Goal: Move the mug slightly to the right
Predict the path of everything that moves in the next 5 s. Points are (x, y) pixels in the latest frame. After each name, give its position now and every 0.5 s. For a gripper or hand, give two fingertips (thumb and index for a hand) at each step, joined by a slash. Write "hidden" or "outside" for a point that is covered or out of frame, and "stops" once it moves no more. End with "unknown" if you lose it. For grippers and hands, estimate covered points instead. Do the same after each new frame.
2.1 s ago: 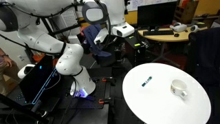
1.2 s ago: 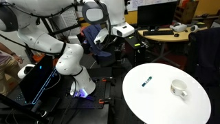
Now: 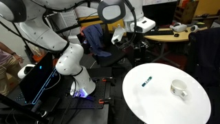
gripper: (139, 62)/(138, 53) (149, 66)/(147, 57) (157, 71)/(154, 61) (162, 78)/(158, 68) (168, 80)/(163, 71) (169, 77)/(160, 69) (170, 74)/(157, 68) (171, 75)/(156, 70) (175, 76)/(159, 71) (184, 76)/(166, 72) (190, 73)/(172, 71)

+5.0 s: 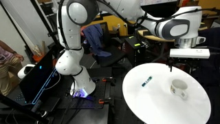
hand on the left: (1, 59)/(4, 62) (3, 61)/(5, 64) (3, 61)/(5, 64) (2, 60)/(5, 64) (2, 60)/(5, 63) (3, 62)/(6, 65) (4, 63)/(7, 66) stops
gripper: (190, 73)/(172, 71) (191, 74)/(173, 72) (189, 79)/(172, 76) (185, 82)/(170, 79) (181, 81)/(167, 78) (179, 81)/(165, 78) (178, 84)/(165, 80) (179, 85)/(166, 82) (181, 87)/(168, 84) (180, 88)/(168, 85) (179, 88)/(168, 85)

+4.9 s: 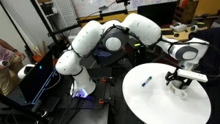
white mug: (179, 88) (179, 88) (180, 89) (182, 91) (183, 91) (184, 92) (185, 95) (187, 98) stops
hand on the left: (4, 64)/(8, 67) (5, 64)/(8, 68) (6, 65)/(9, 68) (5, 65)/(8, 68) (4, 66)/(7, 70) (2, 67)/(5, 71) (1, 68)/(3, 71) (0, 69)/(2, 72) (0, 69)/(2, 72) (0, 68)/(2, 72) outside
gripper: (179, 88)/(167, 85) (178, 88)/(168, 86) (177, 89)/(169, 87) (175, 88)/(173, 87) (176, 88)/(174, 87) (177, 89)/(175, 89) (178, 92)/(176, 91) (179, 95)/(177, 94) (179, 97)/(173, 95) (183, 98)/(169, 93) (185, 96)/(171, 91)

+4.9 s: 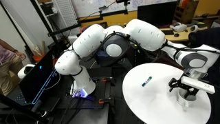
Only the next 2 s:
hand on the right: (21, 57)/(25, 59) (20, 58)/(25, 60) (20, 58)/(24, 60) (19, 60)/(23, 62) (18, 62)/(22, 64)
gripper: (184, 97)/(171, 92) (190, 94)/(174, 89) (193, 88)/(176, 83) (189, 76)/(172, 72) (183, 68)/(166, 64)

